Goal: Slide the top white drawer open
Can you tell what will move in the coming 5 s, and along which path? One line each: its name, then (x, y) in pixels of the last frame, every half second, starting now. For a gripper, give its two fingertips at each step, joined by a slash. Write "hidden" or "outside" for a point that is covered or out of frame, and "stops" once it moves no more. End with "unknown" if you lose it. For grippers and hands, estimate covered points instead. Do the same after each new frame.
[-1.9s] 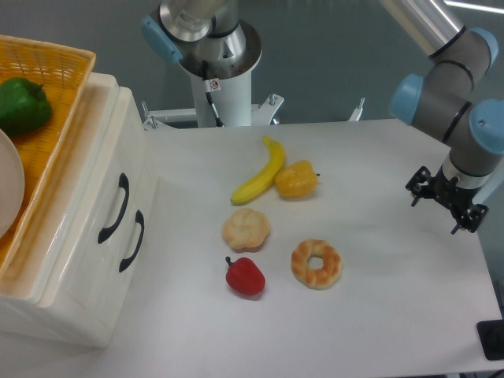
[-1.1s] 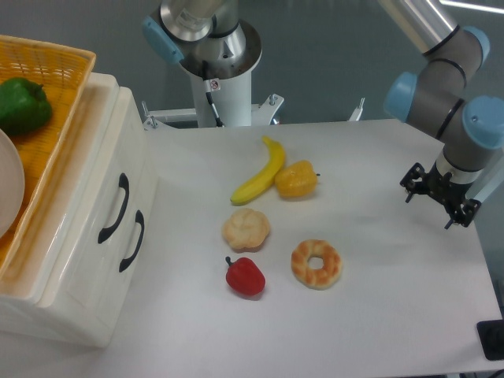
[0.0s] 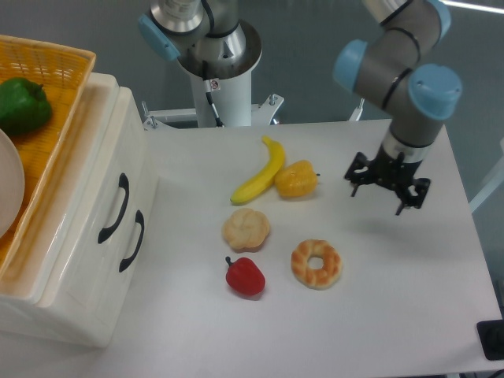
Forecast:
gripper: (396, 209)/(355, 191) (352, 214)/(309, 200) (288, 221)/(242, 210) (235, 226)/(190, 212) (204, 228)/(158, 213) (181, 227)/(134, 212) (172, 226)/(125, 210) (164, 225)/(117, 208) stops

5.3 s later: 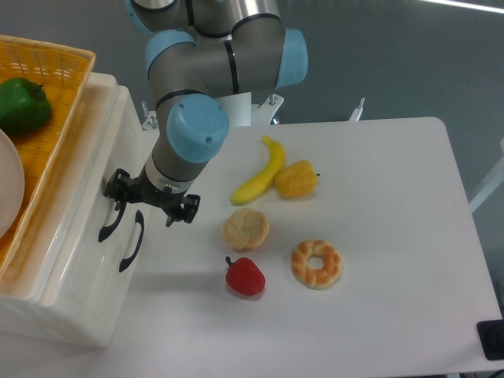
top white drawer: (54, 203) (54, 203) (54, 203) (56, 202) (60, 202) (65, 203) (76, 205) (88, 208) (101, 211) (110, 211) (120, 212)
gripper: (167, 221)/(120, 207) (168, 221)/(121, 206) (167, 221)/(120, 206) (170, 222)/(124, 208) (176, 220)/(129, 206) (180, 222)/(133, 209) (193, 223)/(146, 211) (207, 224)/(159, 213) (223, 226)/(176, 216) (233, 226)/(186, 218) (244, 226)/(197, 218)

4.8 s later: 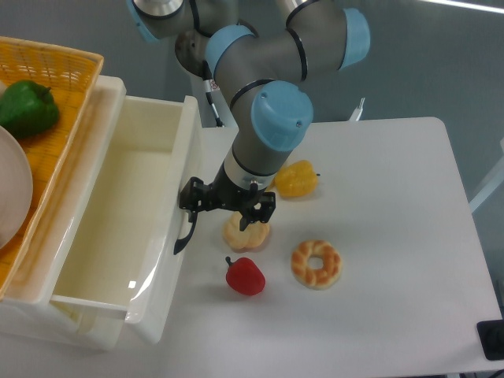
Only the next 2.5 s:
top white drawer: (117, 212) (127, 212) (133, 213) stops
gripper: (240, 226)/(193, 218) (255, 224)/(208, 216) (260, 226)/(214, 218) (261, 228)/(217, 220) (298, 227)/(255, 220) (370, 239)/(323, 228)

